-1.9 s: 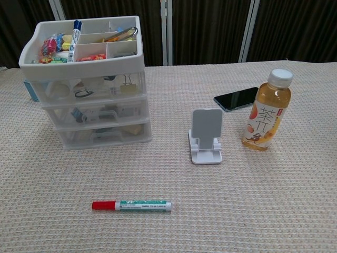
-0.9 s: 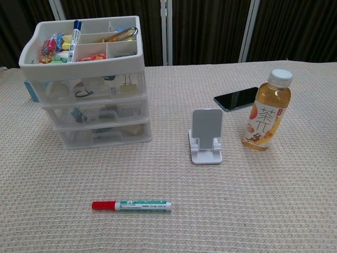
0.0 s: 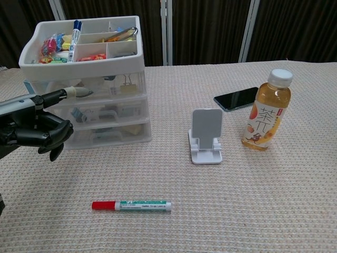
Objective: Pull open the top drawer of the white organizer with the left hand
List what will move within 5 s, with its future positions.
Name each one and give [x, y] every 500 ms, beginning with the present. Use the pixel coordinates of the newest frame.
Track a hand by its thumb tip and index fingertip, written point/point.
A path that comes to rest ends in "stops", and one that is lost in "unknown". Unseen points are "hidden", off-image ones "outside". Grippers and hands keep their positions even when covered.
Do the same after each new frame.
clear plastic drawer: [88, 84] [88, 84] [89, 84] [91, 83] [94, 82] [95, 83] [93, 87] [92, 93] stops
white toy with black loop: [92, 84] [92, 84] [92, 84] [95, 83] [98, 82] [98, 84] [96, 89] [95, 93] stops
white ball: [61, 91] [61, 91] [61, 90] [65, 90] [68, 91] [66, 94] [62, 101] [61, 105] stops
left robot hand: [52, 160]/[92, 92] [74, 161]/[107, 97] [82, 159]/[111, 96] [88, 156]/[113, 94] [92, 157]/[117, 94] [91, 160]/[118, 96] [86, 169]/[117, 101] [74, 177]/[110, 106] [48, 177]/[90, 106] [9, 164]/[64, 88] [0, 146]/[53, 85]

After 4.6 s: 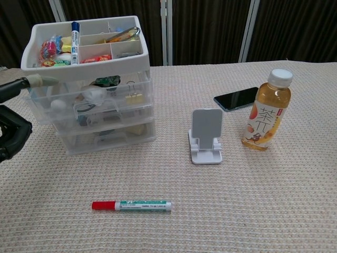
clear plastic drawer: [91, 94] [91, 94] [92, 95] [93, 104] [94, 116] stops
white toy with black loop: [94, 94] [94, 94] [95, 96] [96, 104] [97, 115] [97, 116] [97, 116] [97, 116] [97, 116] [97, 116] [100, 114]
white ball: [58, 106] [62, 105] [62, 107] [63, 117] [63, 132] [61, 133] [63, 135] [70, 136] stops
left robot hand: [1, 160]/[58, 81] [0, 142]/[52, 86] [2, 145]/[58, 101] [1, 151]/[59, 117] [0, 160]/[57, 132] [3, 137]/[46, 102] [4, 109]/[33, 69] [31, 102]/[51, 70] [66, 109]/[81, 85] [85, 120]/[98, 99] [92, 118]/[102, 106]

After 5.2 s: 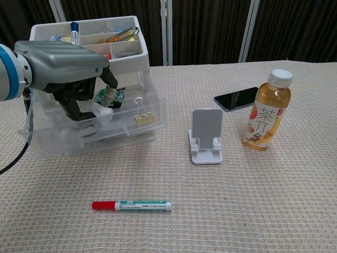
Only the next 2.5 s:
white toy with black loop: [101, 113] [103, 105] [71, 71] [19, 68] [16, 115] [39, 162]
white ball: [69, 135] [50, 141] stops
left robot hand: [95, 115]/[103, 107] [96, 108]/[102, 99] [63, 73]/[71, 64] [22, 60]/[31, 49] outside outside

